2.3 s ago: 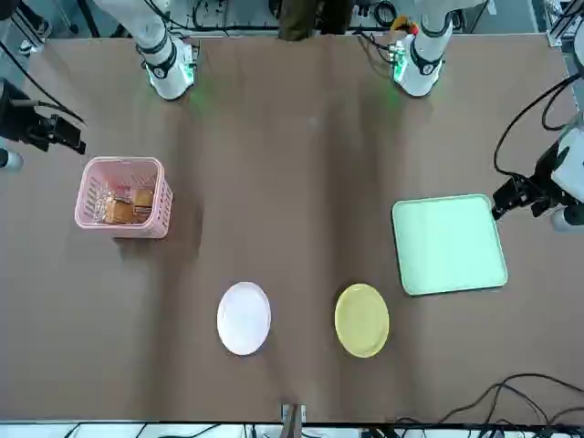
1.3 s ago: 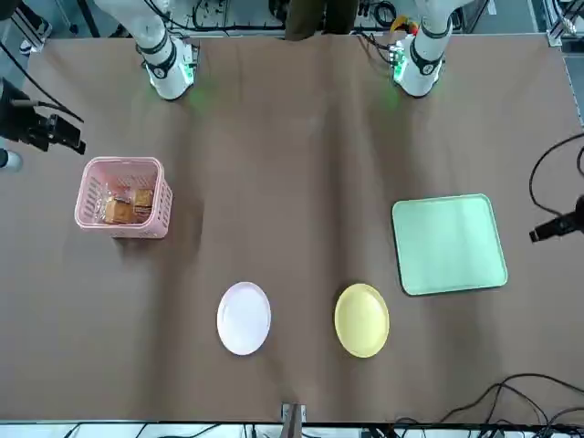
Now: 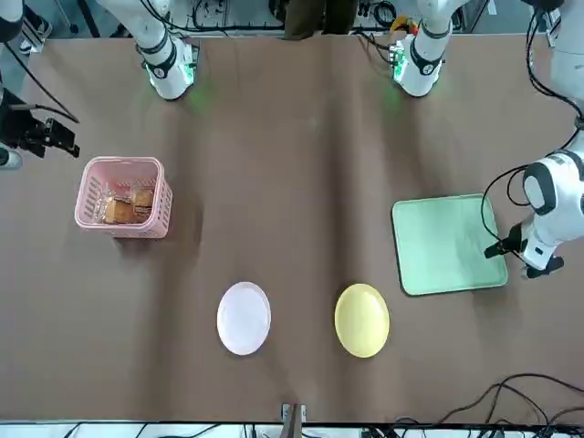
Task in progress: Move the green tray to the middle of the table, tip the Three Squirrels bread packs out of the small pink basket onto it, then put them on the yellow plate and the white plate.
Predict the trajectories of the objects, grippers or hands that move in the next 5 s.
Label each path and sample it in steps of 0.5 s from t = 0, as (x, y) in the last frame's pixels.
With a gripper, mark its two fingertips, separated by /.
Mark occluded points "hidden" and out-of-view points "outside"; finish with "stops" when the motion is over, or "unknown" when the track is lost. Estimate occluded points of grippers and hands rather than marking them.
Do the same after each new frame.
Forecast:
left gripper: (78, 156)/(75, 151) (78, 157)/(75, 151) (77, 159)/(73, 153) (72, 166)/(68, 160) (75, 167)/(71, 161) (75, 166)/(71, 160) (75, 155)/(71, 149) (74, 151)/(70, 145) (72, 154)/(69, 148) stops

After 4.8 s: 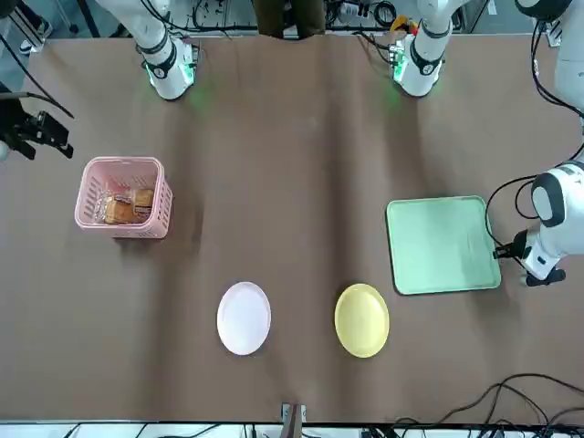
green tray: (443, 245) (443, 245) (443, 245) (443, 246) (419, 230) (395, 213) (371, 196) (341, 195) (311, 195) (299, 194) (299, 194)
left gripper: (71, 157)/(68, 151) (71, 157)/(68, 151) (72, 158)/(68, 151) (72, 158)/(68, 151) (72, 158)/(68, 151) (72, 158)/(68, 151) (72, 158)/(68, 151) (82, 160)/(78, 154) (92, 162)/(88, 157) (112, 169)/(108, 164) (139, 177)/(134, 173)
right gripper: (494, 252)/(495, 258) (492, 251)/(493, 257) (490, 252)/(491, 257) (491, 252)/(492, 255) (465, 238)/(465, 242) (439, 224)/(439, 228) (412, 210)/(412, 214) (381, 207)/(381, 213) (349, 204)/(349, 211) (358, 217)/(360, 224) (396, 241)/(399, 248)

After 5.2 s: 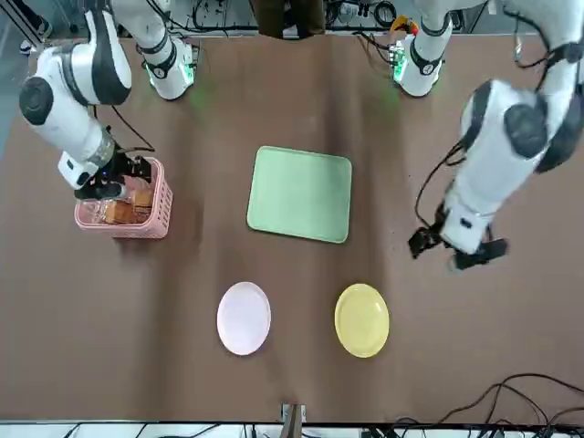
small pink basket: (124, 197) (124, 197) (124, 197) (124, 197) (124, 197) (125, 197) (123, 198) (129, 197) (172, 186) (224, 184) (269, 181)
wrapped bread pack: (117, 211) (117, 211) (117, 211) (117, 211) (117, 211) (117, 211) (116, 214) (120, 217) (161, 205) (213, 200) (256, 194)
left gripper: (150, 181)/(144, 177) (162, 191)/(151, 187) (170, 192)/(156, 190) (172, 193)/(158, 191) (171, 194)/(162, 192) (170, 193)/(164, 192) (167, 191)/(163, 190) (169, 184)/(165, 183) (206, 170)/(201, 169) (253, 163)/(248, 163) (294, 158)/(290, 159)
right gripper: (411, 251)/(415, 257) (460, 269)/(464, 276) (465, 237)/(469, 244) (455, 211)/(458, 218) (461, 202)/(464, 209) (483, 202)/(487, 209) (499, 200)/(503, 207) (498, 195)/(502, 203) (487, 199)/(490, 206) (487, 201)/(490, 209) (483, 212)/(487, 219)

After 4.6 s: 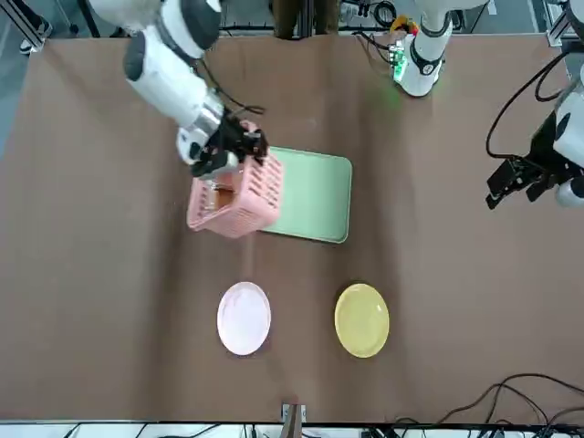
small pink basket: (235, 184) (277, 180) (306, 172) (315, 166) (329, 159) (340, 165) (343, 174) (343, 182) (338, 180) (329, 181) (321, 179)
wrapped bread pack: (224, 199) (265, 192) (292, 184) (300, 183) (311, 179) (318, 184) (307, 193) (298, 200) (295, 198) (289, 195) (281, 191)
left gripper: (263, 162)/(258, 162) (302, 157)/(297, 158) (328, 149)/(324, 151) (335, 148)/(331, 150) (343, 141)/(339, 144) (348, 141)/(344, 144) (348, 146)/(344, 149) (347, 151)/(343, 154) (339, 149)/(336, 151) (329, 147)/(327, 150) (320, 145)/(317, 148)
right gripper: (487, 202)/(491, 209) (482, 214)/(486, 221) (481, 225)/(485, 232) (483, 229)/(487, 236) stops

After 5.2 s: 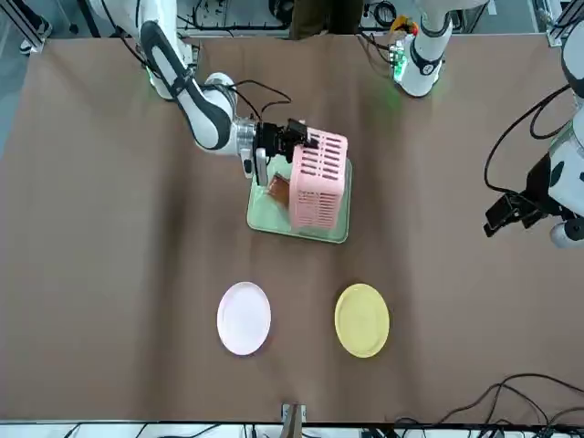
small pink basket: (318, 177) (314, 176) (309, 175) (306, 174) (309, 172) (319, 175) (328, 178) (336, 179) (343, 183) (349, 190) (352, 197)
left gripper: (318, 143)/(315, 146) (312, 140)/(309, 142) (306, 137)/(303, 140) (301, 134)/(298, 137) (302, 128)/(299, 131) (310, 131)/(307, 135) (318, 135)/(315, 139) (324, 136)/(321, 139) (330, 139)/(327, 143) (336, 146)/(334, 149) (342, 152)/(339, 156)

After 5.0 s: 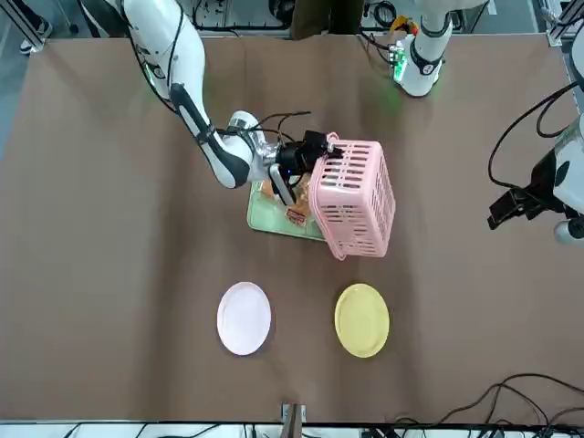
small pink basket: (352, 197) (343, 197) (319, 199) (288, 213) (255, 230) (213, 219) (169, 201) (138, 191) (132, 190) stops
wrapped bread pack: (308, 183) (308, 183) hidden hidden (308, 183) (308, 183) (307, 183) (305, 187) (300, 195) (297, 195) (297, 192)
left gripper: (342, 152)/(339, 156) (342, 154)/(339, 157) (320, 159)/(316, 161) (292, 176)/(288, 178) (262, 196)/(259, 198) (229, 192)/(225, 193) (195, 183)/(190, 183) (171, 179)/(167, 179) stops
right gripper: (488, 222)/(492, 229) (464, 231)/(466, 238) (386, 218)/(389, 228) (353, 205)/(356, 217) (330, 192)/(334, 207) (317, 185)/(324, 198) (306, 180)/(316, 190) (298, 181)/(310, 188) (294, 188)/(305, 194) (290, 189)/(301, 194) (288, 184)/(299, 190)

